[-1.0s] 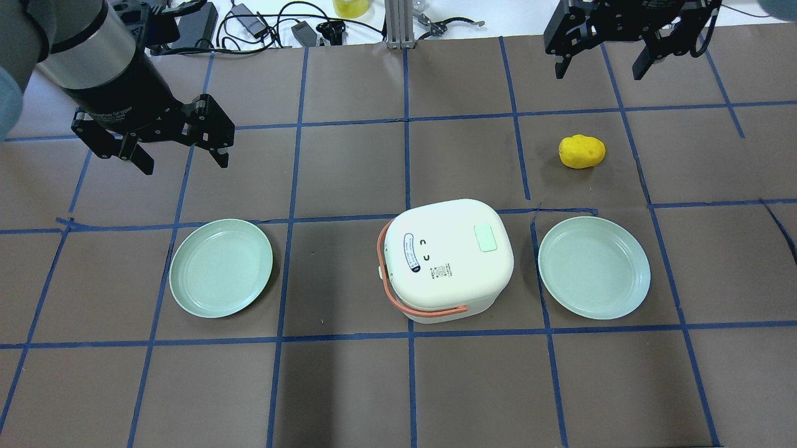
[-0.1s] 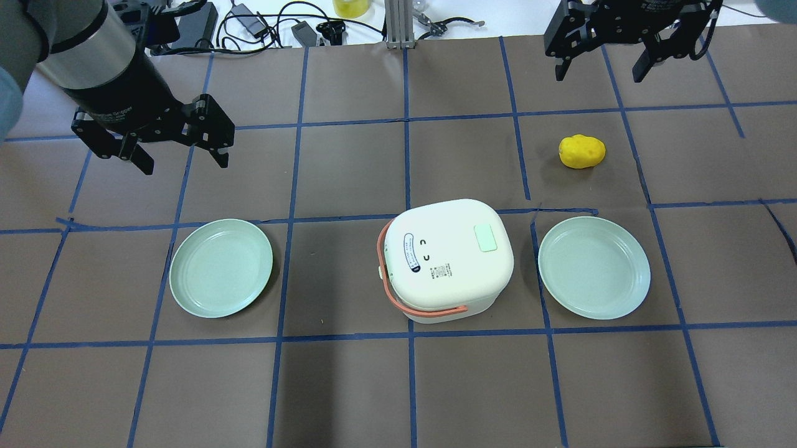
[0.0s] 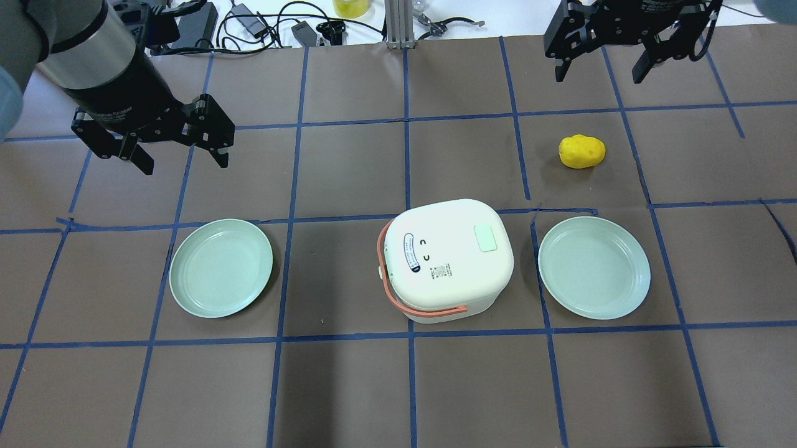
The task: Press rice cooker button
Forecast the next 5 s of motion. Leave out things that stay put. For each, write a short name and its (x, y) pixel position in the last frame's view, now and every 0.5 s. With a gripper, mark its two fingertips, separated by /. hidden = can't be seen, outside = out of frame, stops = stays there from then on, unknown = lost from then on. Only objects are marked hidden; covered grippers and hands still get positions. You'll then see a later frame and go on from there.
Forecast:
white rice cooker lid: (448, 255) (448, 255) (448, 255) (448, 255) (448, 255) (448, 255) (448, 255) (448, 254) (448, 249) (447, 245) (414, 235)
robot's right gripper: (562, 75)/(633, 77) (561, 84)/(630, 85) (540, 145)/(578, 144) (519, 200)/(519, 200) (500, 235)/(500, 235) (494, 237)/(494, 237) (493, 239)/(493, 239) (492, 240)/(492, 240) (492, 241)/(492, 241) (481, 203)/(518, 200) (530, 119)/(597, 120)

